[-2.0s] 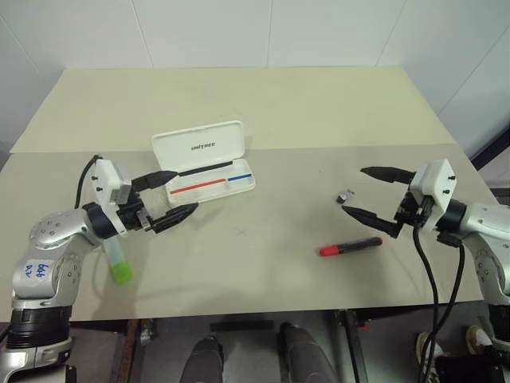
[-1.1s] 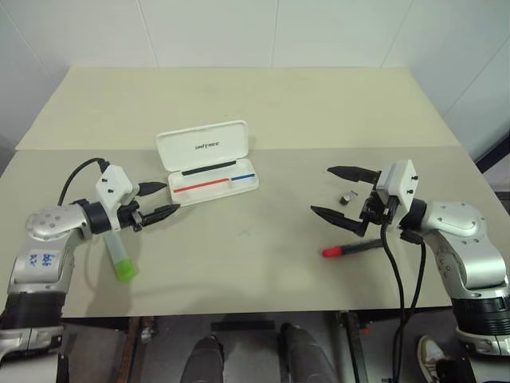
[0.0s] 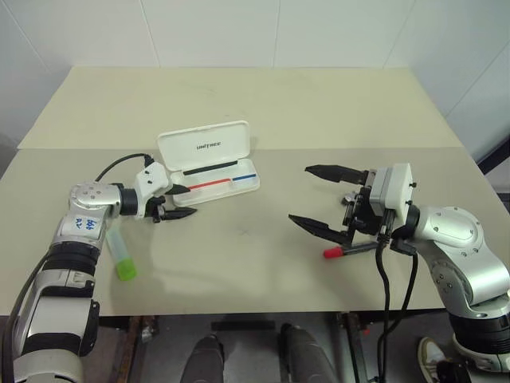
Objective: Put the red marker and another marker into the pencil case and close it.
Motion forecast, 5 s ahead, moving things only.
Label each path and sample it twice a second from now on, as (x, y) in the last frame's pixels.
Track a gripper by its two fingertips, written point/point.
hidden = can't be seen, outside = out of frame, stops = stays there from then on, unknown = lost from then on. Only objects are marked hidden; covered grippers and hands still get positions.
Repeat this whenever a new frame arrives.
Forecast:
white pencil case: (206, 163) (206, 163) (221, 164) (232, 180) (238, 193) (242, 203) (242, 203) (238, 203) (237, 203) stops
red and black marker: (355, 248) (355, 248) (355, 248) (355, 248) (355, 248) (355, 248) (355, 248) (352, 246) (351, 246) (332, 238) (299, 224)
left gripper: (190, 190)/(198, 210) (198, 195)/(201, 205) (207, 199)/(210, 205) (216, 215)/(217, 224) (221, 227)/(221, 238) (226, 234)/(224, 253) (218, 227)/(217, 254) (211, 222)/(213, 263) (208, 211)/(212, 255) (195, 208)/(200, 252) (175, 210)/(180, 253)
right gripper: (304, 169)/(288, 215) (305, 160)/(287, 207) (304, 153)/(286, 201) (304, 155)/(286, 203) (304, 158)/(287, 204) (304, 160)/(287, 206) (304, 173)/(291, 219) (337, 226)/(341, 268) (352, 230)/(359, 265) (338, 222)/(343, 250) (313, 215)/(315, 235)

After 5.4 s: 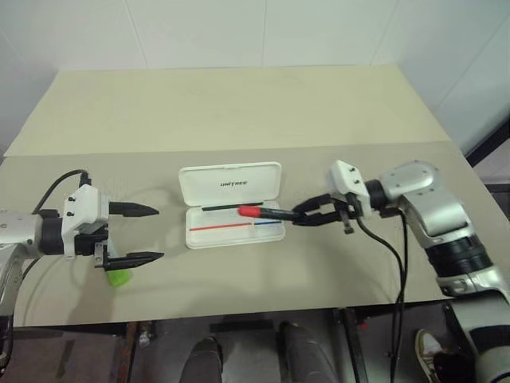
red and black marker: (273, 214) (232, 214) (227, 218) (227, 217) (226, 215) (227, 214) (229, 214) (233, 213) (236, 213) stops
left gripper: (159, 212)/(164, 254) (158, 207)/(166, 247) (162, 206)/(171, 246) (166, 207)/(175, 247) (170, 208)/(179, 247) (174, 209)/(182, 249) (148, 201)/(175, 228) (123, 215)/(164, 223) (100, 240)/(150, 237) (88, 254)/(142, 249) (96, 259)/(139, 255)
right gripper: (292, 210)/(292, 223) (251, 206)/(253, 218) (246, 207)/(247, 219) (241, 201)/(244, 220) (235, 192)/(240, 222) (234, 186)/(239, 223) (271, 186)/(275, 228) (295, 184)/(298, 228) (305, 183)/(307, 227) (314, 185)/(316, 228) (320, 183)/(320, 227)

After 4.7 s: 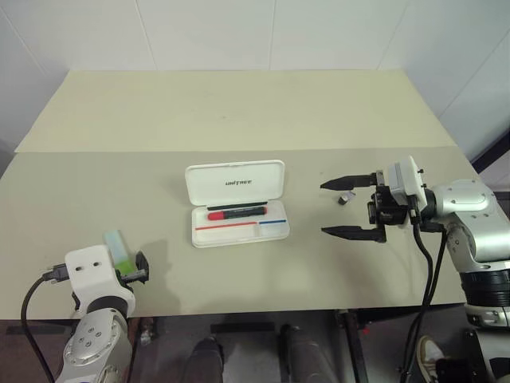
pale highlighter with green cap: (119, 255) (119, 255) (115, 255) (124, 222) (188, 251) (222, 239) (214, 231) (226, 231) (228, 234) (229, 237) (229, 239)
left gripper: (86, 256)/(140, 251) (102, 261)/(138, 258) (106, 263)/(126, 259) (111, 230)/(132, 231) (178, 248)/(187, 262) (212, 234)/(217, 252) (206, 225)/(207, 241) (219, 224)/(221, 240) (221, 222)/(222, 242) (223, 218)/(224, 245) (225, 220)/(225, 249)
right gripper: (320, 187)/(320, 229) (320, 181)/(320, 226) (318, 178)/(317, 223) (317, 180)/(314, 223) (324, 184)/(316, 225) (331, 183)/(320, 224) stops

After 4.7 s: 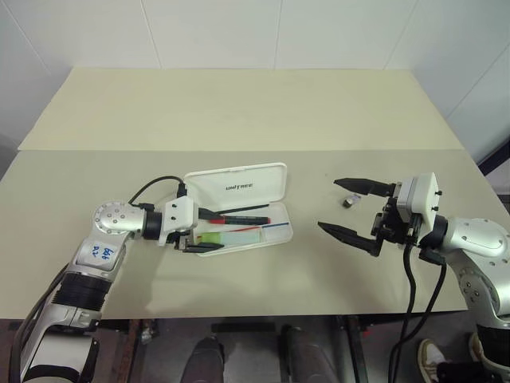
white pencil case: (239, 209) (239, 209) (237, 209) (236, 209) (233, 209) (230, 210) (225, 210) stops
red and black marker: (240, 220) (240, 220) (239, 220) (237, 220) (235, 220) (232, 221) (228, 221) stops
pale highlighter with green cap: (229, 238) (229, 239) (229, 239) (228, 239) (226, 240) (223, 241) (219, 241) stops
small black and white eraser: (351, 201) (351, 201) (350, 200) (349, 200) (346, 199) (343, 197) (337, 195) (331, 193) (330, 189) stops
left gripper: (224, 218)/(225, 246) (226, 221)/(226, 251) (219, 203)/(222, 239) (212, 184)/(218, 226) (209, 178)/(216, 222) (212, 176)/(218, 221) (214, 175)/(220, 219) (214, 174)/(222, 219) (215, 174)/(222, 219) stops
right gripper: (333, 182)/(317, 223) (333, 178)/(317, 219) (345, 181)/(327, 212) (357, 183)/(337, 205) (359, 188)/(343, 213) (354, 181)/(346, 213) (341, 175)/(340, 207) (326, 173)/(331, 206) (334, 178)/(330, 206) (340, 182)/(331, 207) (335, 184)/(328, 200)

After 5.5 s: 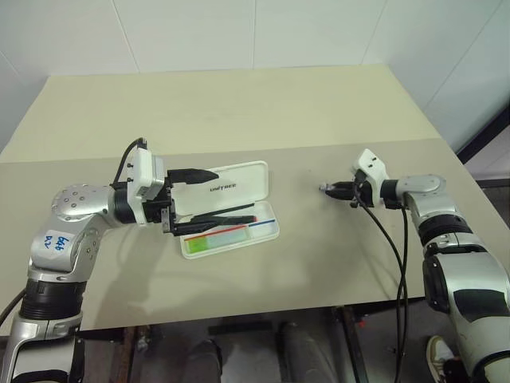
white pencil case: (222, 210) (224, 210) (227, 209) (227, 209) (227, 209) (228, 209) (229, 208) (231, 208) (232, 208) (233, 211) (235, 217)
small black and white eraser: (328, 188) (310, 186) (272, 226) (265, 232) (267, 227) (271, 228) (272, 227) stops
left gripper: (219, 176)/(224, 221) (200, 185)/(208, 228) (192, 191)/(200, 234) (191, 190)/(200, 234) (192, 188)/(201, 231) (193, 186)/(202, 229) (185, 191)/(194, 227) (176, 198)/(180, 212) (161, 173)/(162, 176) (165, 174)/(166, 178) (183, 197)/(184, 201)
right gripper: (330, 185)/(325, 192) (312, 182)/(308, 190) (273, 221)/(270, 231) (266, 227)/(265, 237) (268, 220)/(268, 232) (265, 204)/(270, 233) (297, 185)/(296, 224) (329, 175)/(322, 215) (326, 173)/(318, 213) (324, 173)/(315, 212) (324, 173)/(314, 212)

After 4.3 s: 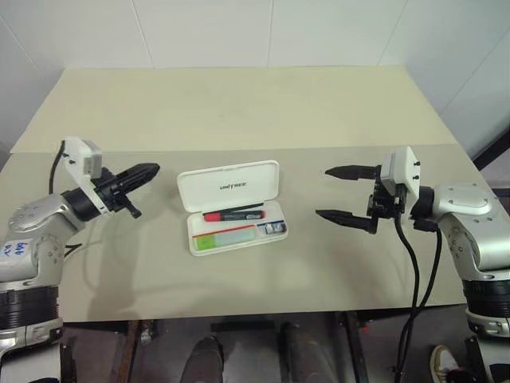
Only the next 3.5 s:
white pencil case: (232, 208) (234, 215) (236, 221) (239, 227) stops
left gripper: (158, 164)/(159, 168) (176, 188)/(177, 191) (194, 211)/(195, 215) (211, 232)/(212, 235) (223, 239)/(223, 242) (226, 235)/(226, 239) (210, 212)/(214, 224) (182, 184)/(195, 215)
right gripper: (324, 172)/(316, 211) (324, 173)/(314, 212) (324, 173)/(313, 212) (323, 174)/(311, 212) (321, 173)/(307, 210) (320, 172)/(305, 210) (323, 173)/(309, 211) (335, 173)/(320, 211)

